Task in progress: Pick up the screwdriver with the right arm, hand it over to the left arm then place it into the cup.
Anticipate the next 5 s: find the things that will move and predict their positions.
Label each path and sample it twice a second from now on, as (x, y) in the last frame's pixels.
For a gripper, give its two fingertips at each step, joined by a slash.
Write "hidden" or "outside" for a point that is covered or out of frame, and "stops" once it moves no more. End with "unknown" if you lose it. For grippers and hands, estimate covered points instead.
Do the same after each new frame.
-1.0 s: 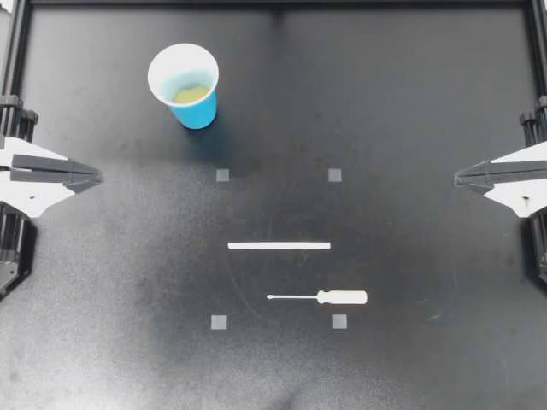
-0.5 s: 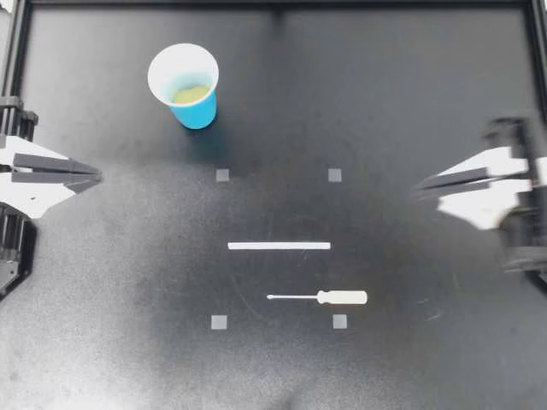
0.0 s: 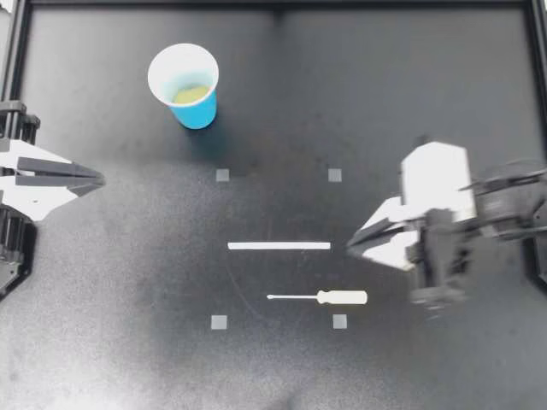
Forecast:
yellow-handled screwdriver: (323, 297) (323, 297) (323, 297) (323, 297) (322, 297) (282, 254) (251, 225) (242, 212) (240, 210) (230, 187) (215, 146)
robot's left gripper: (94, 177)/(94, 186) (95, 179)/(94, 188) (95, 179)/(95, 188) (95, 179)/(95, 188) (114, 155)/(111, 218) (158, 162)/(156, 222) (199, 166)/(196, 225) (215, 178)/(210, 229) (215, 197)/(215, 202) (217, 188)/(217, 193) (190, 73)/(192, 77)
robot's right gripper: (357, 256)/(356, 236) (331, 290)/(331, 245) (330, 305)/(328, 264) (329, 307)/(327, 276) (332, 296)/(331, 289) (291, 263)/(291, 255) (260, 227)/(260, 218) (250, 214)/(251, 205) (250, 214)/(250, 205) (258, 226)/(262, 170) (326, 207)/(326, 148)

